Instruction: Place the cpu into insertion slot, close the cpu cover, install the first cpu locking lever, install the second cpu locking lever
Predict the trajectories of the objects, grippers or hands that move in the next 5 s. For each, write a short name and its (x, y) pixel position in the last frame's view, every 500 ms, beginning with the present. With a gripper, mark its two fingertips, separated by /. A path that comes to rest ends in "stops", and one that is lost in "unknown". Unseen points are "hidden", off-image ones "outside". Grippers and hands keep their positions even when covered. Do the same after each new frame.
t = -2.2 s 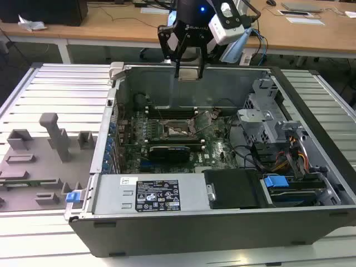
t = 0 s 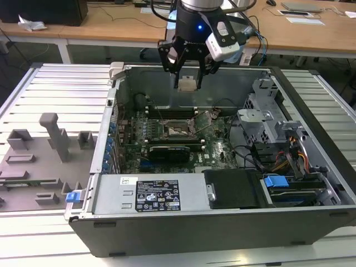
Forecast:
silver square CPU chip: (187, 85) (187, 87) (187, 89) (186, 91) (186, 93) (186, 94) (186, 96) (186, 99) (185, 102) stops
gripper: (197, 88)/(178, 87) (196, 90)/(178, 89) (196, 92)/(178, 92) (196, 94)/(177, 93) (196, 95)/(177, 95) (195, 97)/(177, 96) (195, 99)/(177, 98) (195, 102)/(177, 101) (194, 104)/(177, 104) stops

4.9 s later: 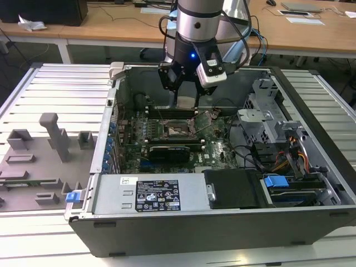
gripper: (195, 106)/(178, 103) (196, 106)/(179, 103) (196, 107)/(180, 102) (197, 108)/(181, 102) (197, 109)/(182, 101) (197, 109)/(183, 101) (197, 110)/(185, 101) (197, 111)/(186, 101) (197, 112)/(187, 101) stops

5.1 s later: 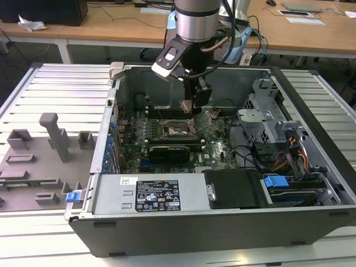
silver square CPU chip: (190, 106) (190, 107) (191, 108) (191, 109) (191, 111) (189, 113) (187, 115) (185, 117) (184, 119) (183, 121) (182, 123)
gripper: (196, 114)/(190, 102) (195, 114)/(191, 102) (194, 115)/(192, 103) (194, 116)/(193, 104) (192, 119)/(191, 107) (190, 121)/(189, 109) (187, 124)/(186, 112) (187, 125)/(184, 113) (184, 128)/(182, 116) (183, 129)/(181, 117) (182, 131)/(180, 119)

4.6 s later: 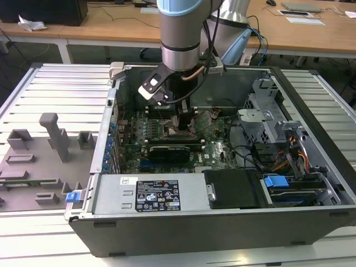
silver square CPU chip: (182, 122) (182, 123) (180, 124) (179, 125) (178, 126) stops
gripper: (183, 129)/(181, 118) (182, 131)/(180, 119) (181, 130)/(179, 119) (180, 132)/(178, 120) stops

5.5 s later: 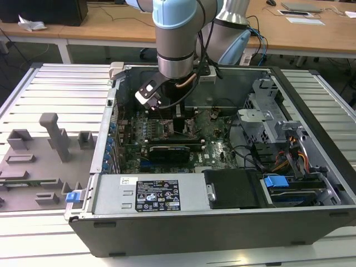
gripper: (179, 134)/(178, 120) (179, 133)/(178, 122) (179, 129)/(178, 126) (178, 128)/(178, 128) (178, 128)/(178, 128) (179, 128)/(179, 128) (179, 129)/(179, 129) (179, 129)/(179, 129) (179, 126)/(179, 126) (180, 121)/(180, 121) (180, 116)/(180, 116)

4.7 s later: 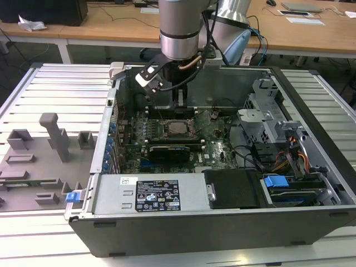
gripper: (180, 118)/(180, 118) (180, 116)/(180, 116) (180, 116)/(180, 116) (180, 116)/(180, 116) (180, 116)/(180, 116) (181, 115)/(181, 115) (181, 114)/(181, 114) (183, 114)/(183, 114) (186, 114)/(186, 114) (189, 114)/(189, 114) (198, 114)/(198, 114)

